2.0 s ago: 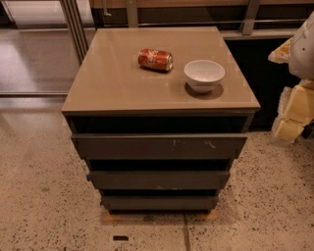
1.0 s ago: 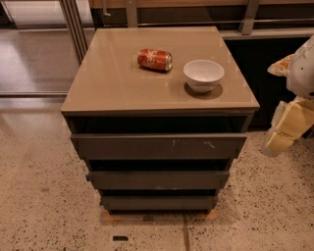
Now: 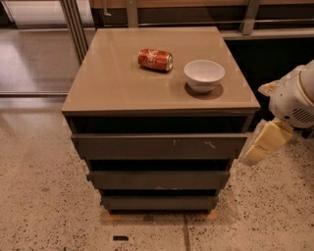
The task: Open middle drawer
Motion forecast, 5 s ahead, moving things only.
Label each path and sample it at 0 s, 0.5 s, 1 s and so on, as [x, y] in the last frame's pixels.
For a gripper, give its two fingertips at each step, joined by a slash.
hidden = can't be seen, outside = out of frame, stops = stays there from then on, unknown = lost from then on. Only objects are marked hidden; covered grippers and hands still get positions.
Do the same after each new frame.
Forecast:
robot gripper: [244, 163]/[259, 90] [229, 177]/[249, 112] [199, 197]/[224, 154] [203, 178]/[216, 160] [209, 170]/[210, 167] [206, 174]/[208, 171] [200, 186]/[202, 184] [186, 196]/[188, 193] [183, 193]/[185, 190] [182, 192]/[185, 189] [183, 186]/[187, 183]

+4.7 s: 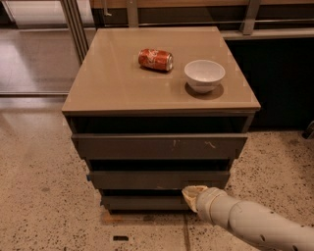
robot gripper: [182, 191]/[185, 188] [184, 183]/[187, 180] [186, 179]/[189, 176] [186, 177]/[190, 175] [183, 174]/[187, 171] [179, 169]/[183, 166] [176, 164]/[181, 162] [174, 161]/[179, 159] [174, 162]/[178, 160] [174, 164]/[178, 161] [174, 165]/[178, 163]

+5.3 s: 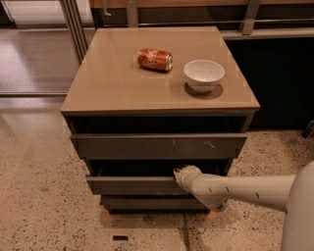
robot gripper: [173, 169]/[177, 166] [179, 172]/[182, 170] [182, 177]/[184, 175] [180, 173]/[183, 170] [179, 168]/[182, 166] [179, 169]/[182, 167] [178, 172]/[181, 170] [178, 173]/[181, 171] [179, 174]/[181, 172] stops

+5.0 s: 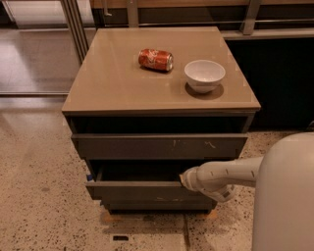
gray drawer: [158, 179] [159, 180] [159, 181] [159, 186] [159, 189] [159, 189] [159, 189] [160, 191] [160, 192] [160, 194] [160, 198]
robot gripper: [180, 176]/[182, 174] [183, 178]/[185, 176] [186, 179]/[187, 177] [187, 188]/[188, 186] [184, 194]/[185, 192] [184, 194]/[185, 192] [184, 195]/[185, 193] [185, 198]/[186, 195] [186, 201]/[186, 198] [186, 205]/[186, 202] [187, 210]/[187, 207]

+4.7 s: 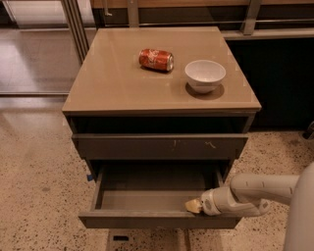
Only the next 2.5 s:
gray drawer: [160, 195] [160, 199] [160, 201] stops
robot gripper: [186, 206]/[186, 203] [187, 211]/[188, 208] [191, 217]/[192, 214] [192, 222]/[197, 218] [189, 225]/[201, 215] [186, 226]/[204, 212]

